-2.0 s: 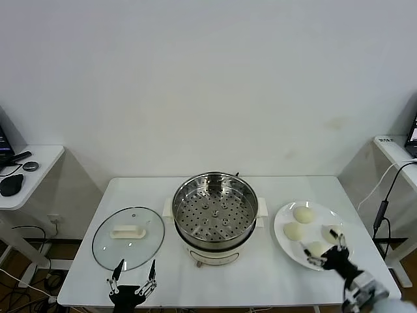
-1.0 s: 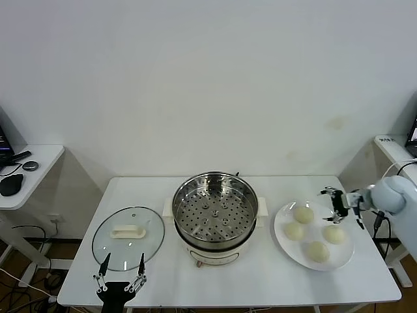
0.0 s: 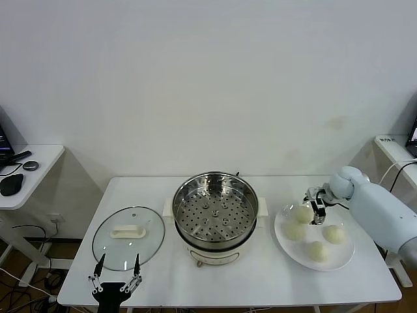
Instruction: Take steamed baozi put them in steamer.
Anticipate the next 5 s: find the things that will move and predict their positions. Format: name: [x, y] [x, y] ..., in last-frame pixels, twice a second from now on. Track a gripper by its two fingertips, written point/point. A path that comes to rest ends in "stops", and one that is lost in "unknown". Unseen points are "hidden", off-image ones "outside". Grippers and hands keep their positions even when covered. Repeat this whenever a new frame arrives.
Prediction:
white steamed bun: [304, 215] [303, 213] [290, 207] [259, 200] [227, 193] [213, 191] [212, 192] stops
robot's left gripper: [103, 254]/[136, 254] [102, 253]/[135, 253] [104, 251]/[136, 251] [98, 247]/[131, 247] [89, 246]/[122, 245] [81, 249]/[115, 247] [79, 251]/[113, 249] [82, 247]/[115, 245] [88, 243]/[119, 241] [81, 244]/[113, 242] [76, 244]/[109, 241]
robot's right gripper: [303, 205]/[308, 225] [303, 210]/[306, 221] [301, 192]/[303, 202] [257, 162]/[263, 172] [213, 182]/[223, 188] [207, 192]/[219, 196] [199, 187]/[222, 194] [241, 172]/[259, 191] [300, 207]/[310, 232] [309, 221]/[318, 245] [297, 219]/[304, 241]

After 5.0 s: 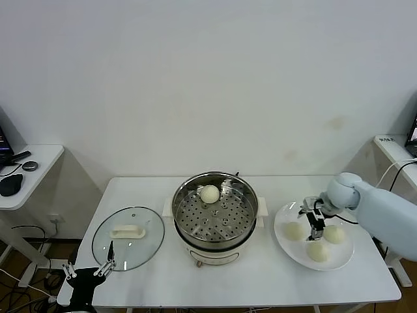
white steamed bun: [294, 231] [294, 231] [293, 229] [291, 197] [231, 183] [199, 205] [193, 211] stops
robot's left gripper: [76, 244]/[109, 241] [74, 244]/[107, 241] [71, 242]/[104, 239] [77, 237]/[109, 235] [77, 233]/[110, 231] [72, 233]/[106, 231] [70, 233]/[103, 230] [74, 231]/[107, 229] [80, 229]/[112, 228] [81, 231]/[113, 231] [76, 233]/[109, 232]
robot's right gripper: [297, 219]/[304, 241] [288, 221]/[294, 240] [290, 226]/[292, 234] [286, 192]/[288, 202] [226, 181]/[228, 192] [196, 203]/[197, 213] [190, 206]/[191, 219] [197, 194]/[198, 217] [268, 195]/[277, 221] [322, 231]/[333, 258] [324, 241]/[333, 266]

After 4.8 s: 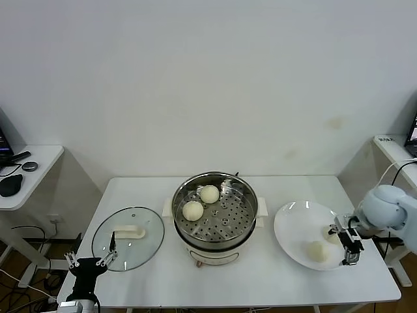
white steamed bun: [317, 252] [317, 252] [307, 231] [297, 210] [287, 189] [240, 205] [212, 220] [213, 225] stops
robot's left gripper: [78, 233]/[111, 232] [75, 235]/[108, 233] [74, 234]/[107, 233] [73, 233]/[106, 232] [73, 231]/[106, 230] [67, 232]/[101, 231] [67, 233]/[101, 230] [65, 234]/[99, 231] [64, 231]/[98, 229] [72, 227]/[105, 226] [76, 229]/[109, 229]
robot's right gripper: [328, 240]/[338, 266] [319, 240]/[326, 264] [313, 241]/[317, 260] [313, 239]/[317, 251] [282, 185]/[286, 197] [216, 195]/[227, 206] [205, 222]/[219, 226] [205, 228]/[222, 231] [204, 211]/[230, 219] [257, 192]/[275, 215] [315, 209]/[324, 234]

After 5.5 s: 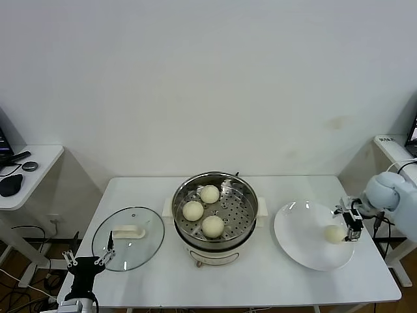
white steamed bun: [334, 234] [334, 233] [334, 232] [308, 207] [266, 190] [231, 198] [230, 206] stops
robot's left gripper: [76, 232]/[109, 231] [75, 232]/[108, 232] [76, 232]/[108, 231] [79, 227]/[112, 227] [80, 225]/[113, 225] [78, 224]/[111, 224] [76, 224]/[109, 223] [76, 223]/[109, 222] [78, 222]/[111, 222] [82, 225]/[115, 225] [90, 226]/[122, 226]
robot's right gripper: [334, 219]/[341, 242] [331, 223]/[337, 243] [331, 227]/[335, 241] [324, 207]/[327, 222] [259, 179]/[263, 196] [230, 194]/[233, 210] [231, 201]/[234, 216] [230, 193]/[233, 214] [238, 188]/[240, 212] [261, 180]/[253, 207] [277, 154]/[254, 174]

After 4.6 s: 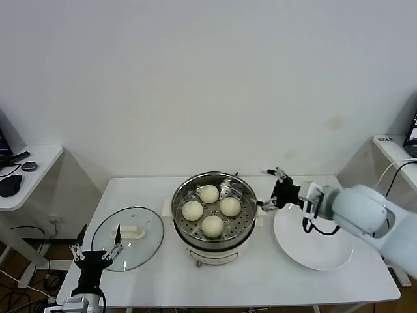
glass lid with cream handle: [128, 238] [128, 238] [128, 238] [128, 238] [128, 238] [128, 238] [128, 238] [126, 237] [115, 230] [122, 211] [157, 201]
robot's left gripper: [83, 225]/[116, 225] [91, 227]/[123, 227] [88, 230]/[117, 237] [109, 233]/[122, 248] [118, 218]/[123, 234] [118, 213]/[122, 229] [123, 210]/[125, 224] [124, 216]/[125, 221] [112, 209]/[112, 210] [97, 186]/[98, 188] [149, 174]/[149, 176]
robot's right gripper: [262, 173]/[251, 199] [291, 153]/[265, 171] [345, 199]/[314, 202] [362, 230]/[331, 227] [368, 240]/[335, 236] [367, 242]/[334, 238] [364, 244]/[331, 239] [360, 242]/[328, 238] [351, 240]/[319, 238] [340, 240]/[310, 241] [331, 245]/[301, 245]

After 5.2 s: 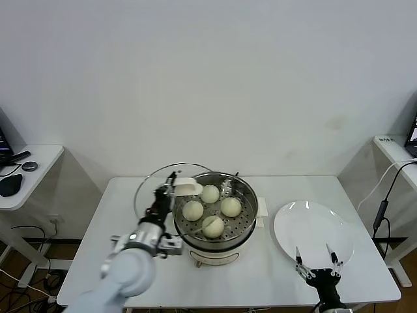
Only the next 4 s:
glass lid with cream handle: [178, 200] [191, 201] [203, 203] [214, 205] stops
robot's left gripper: [171, 173]/[172, 175] [203, 174]/[203, 176] [210, 179]/[210, 181] [212, 181]/[212, 183] [214, 183]/[214, 185] [214, 183]/[214, 187] [206, 181]/[211, 197] [164, 196]/[192, 213] [125, 245]/[156, 248]
robot's right gripper: [330, 246]/[301, 247] [330, 247]/[301, 248] [330, 248]/[300, 250] [329, 248]/[300, 250] [328, 248]/[299, 250] [326, 249]/[297, 250] [325, 249]/[296, 251] [321, 250]/[293, 252] [309, 255]/[282, 259]

